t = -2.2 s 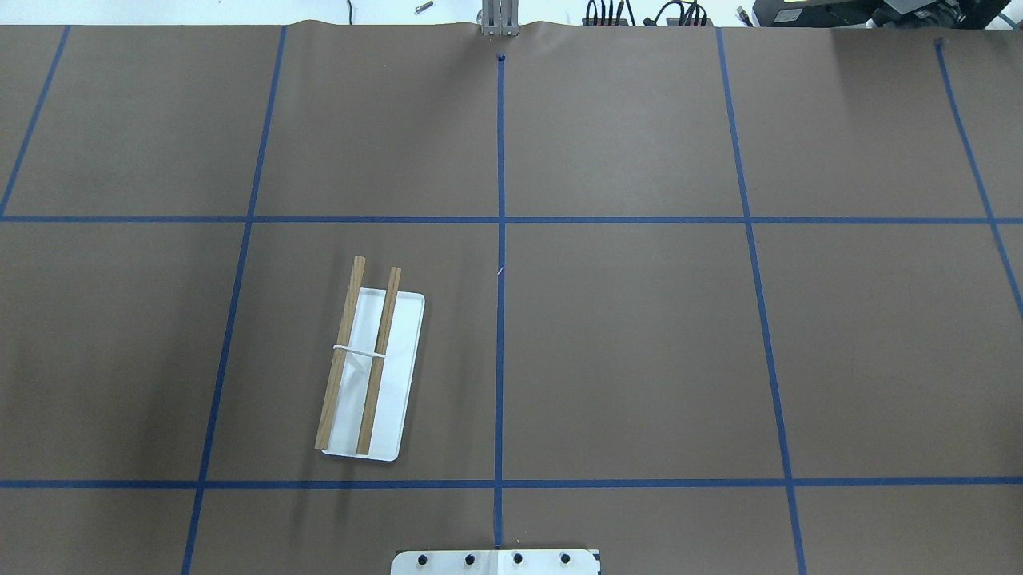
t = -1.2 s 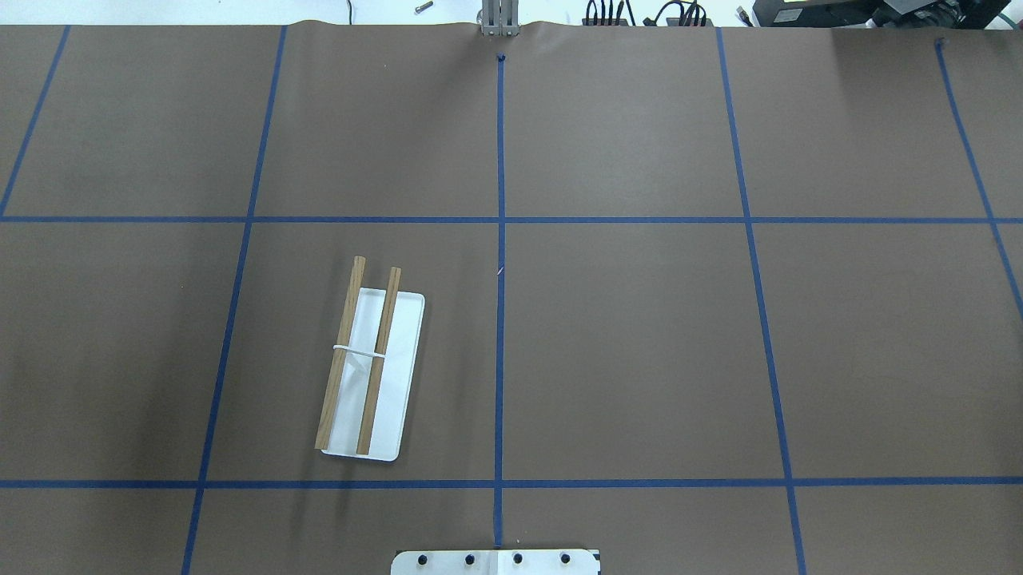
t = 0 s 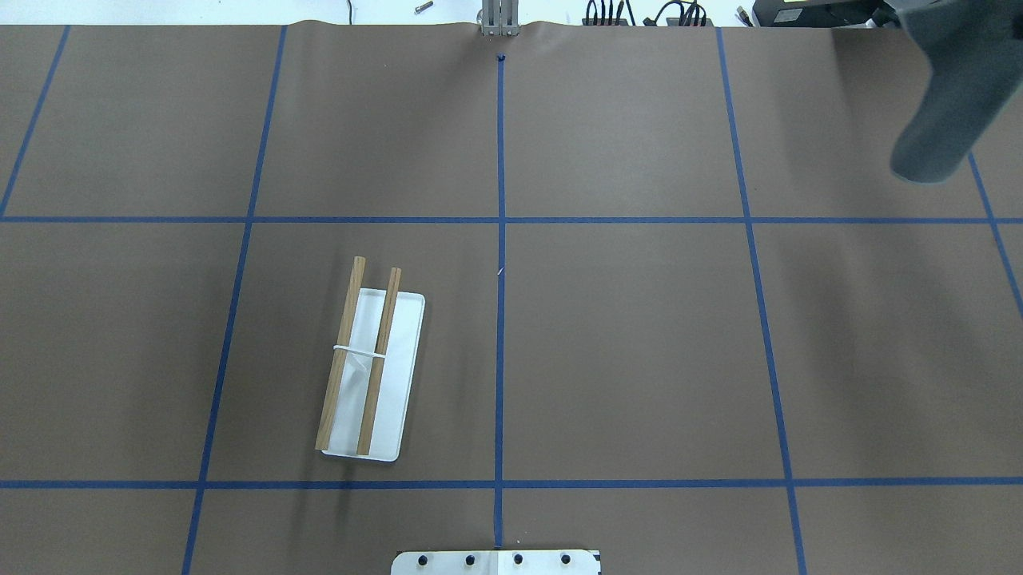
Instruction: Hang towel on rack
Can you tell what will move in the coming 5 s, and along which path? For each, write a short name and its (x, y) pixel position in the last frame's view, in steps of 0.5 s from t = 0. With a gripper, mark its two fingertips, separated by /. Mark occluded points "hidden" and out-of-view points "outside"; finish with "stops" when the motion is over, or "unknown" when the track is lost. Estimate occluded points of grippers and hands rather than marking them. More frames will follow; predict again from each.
blue and grey towel: (961, 77) (794, 87) (680, 144) (617, 198) (584, 233) (578, 243) (550, 236) (516, 227) (487, 278) (427, 322) (400, 318)
robot's left gripper: outside (160, 88)/(218, 66) (357, 108)/(406, 61) (466, 171)/(509, 112) (518, 191)/(561, 124) (535, 188)/(569, 134) (558, 163)/(559, 162) (535, 169)/(535, 169) (475, 226)/(475, 225) (397, 285)/(398, 285) (282, 276)/(282, 276)
robot's right gripper: (1014, 29)/(1015, 29) (818, 30)/(819, 30) (691, 97)/(693, 97) (608, 169)/(610, 169) (591, 191)/(593, 190) (584, 202)/(585, 201) (576, 207)/(580, 207) (570, 217)/(628, 204) (680, 185)/(754, 172) (786, 164)/(860, 142) (815, 154)/(887, 134)

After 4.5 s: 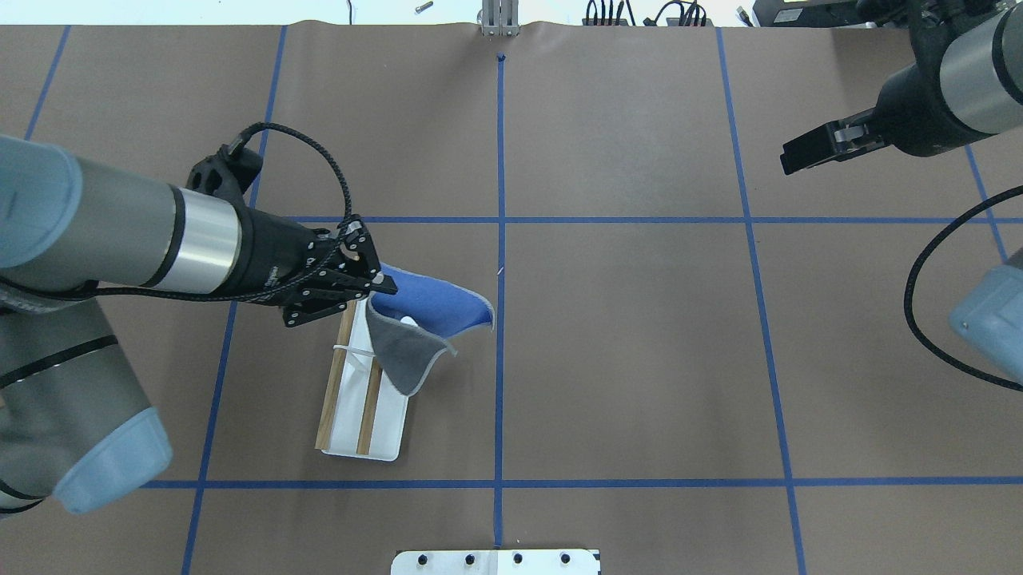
blue and grey towel: (424, 324) (399, 318) (374, 312) (349, 305) (365, 312) (380, 319) stops
robot's left gripper: (390, 286)/(391, 286) (278, 276)/(279, 275) (271, 274)/(272, 273) (264, 272)/(265, 271) (251, 273)/(264, 265) (196, 251)/(248, 218) (1, 181)/(63, 169) outside outside outside outside
robot's right gripper: (788, 163)/(862, 142) (816, 154)/(888, 134) (830, 143)/(900, 127) (835, 137)/(905, 123) (839, 134)/(908, 120) (867, 118)/(935, 104) (988, 130)/outside outside outside outside outside

